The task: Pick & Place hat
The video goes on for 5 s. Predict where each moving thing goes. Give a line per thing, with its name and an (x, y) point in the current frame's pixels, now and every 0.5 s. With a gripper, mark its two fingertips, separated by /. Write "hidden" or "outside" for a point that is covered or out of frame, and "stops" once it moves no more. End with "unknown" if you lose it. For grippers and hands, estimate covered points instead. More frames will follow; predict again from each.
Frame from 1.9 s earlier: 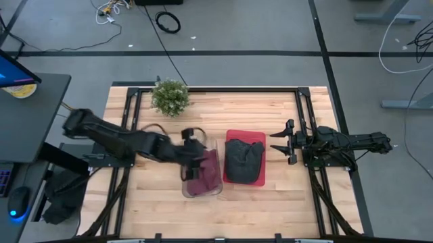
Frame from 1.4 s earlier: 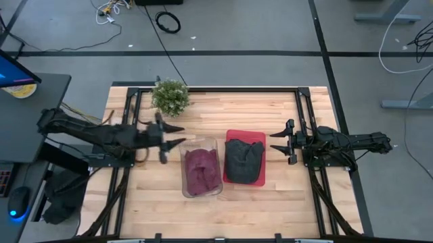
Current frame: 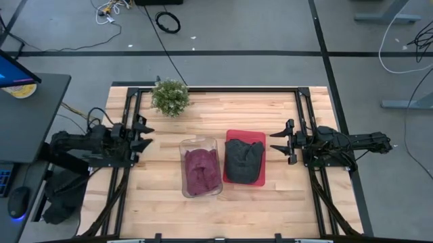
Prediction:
robot's left gripper: (156, 129)/(155, 138) (162, 132)/(161, 141) (169, 139)/(169, 148) stops

